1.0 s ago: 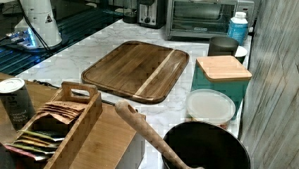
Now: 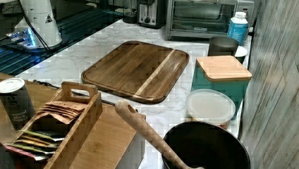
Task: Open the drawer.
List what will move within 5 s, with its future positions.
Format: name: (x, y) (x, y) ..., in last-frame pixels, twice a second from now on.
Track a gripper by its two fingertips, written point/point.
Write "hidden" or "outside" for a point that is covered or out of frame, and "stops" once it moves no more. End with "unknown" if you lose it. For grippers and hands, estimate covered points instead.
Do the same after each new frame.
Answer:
wooden drawer with black handle: (57, 129) (57, 129) (57, 129) (57, 129) (57, 129) (57, 129) (57, 129) (57, 129) (57, 129) (57, 129) (64, 122)
black robot gripper: outside (141, 23)/(155, 17) (131, 34)/(146, 27) (118, 48)/(135, 40) (106, 62)/(124, 53) (96, 72)/(118, 66) (87, 83)/(112, 79) (78, 93)/(107, 92) (76, 94)/(106, 95) (77, 94)/(107, 96) (85, 91)/(111, 90)

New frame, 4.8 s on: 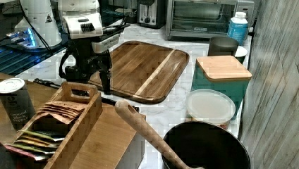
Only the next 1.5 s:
wooden drawer with black handle: (59, 127) (71, 114) (86, 98) (97, 87)
black robot gripper: (79, 94)/(107, 94) (92, 86)/(117, 82) (108, 75)/(128, 70) (118, 65)/(135, 62)

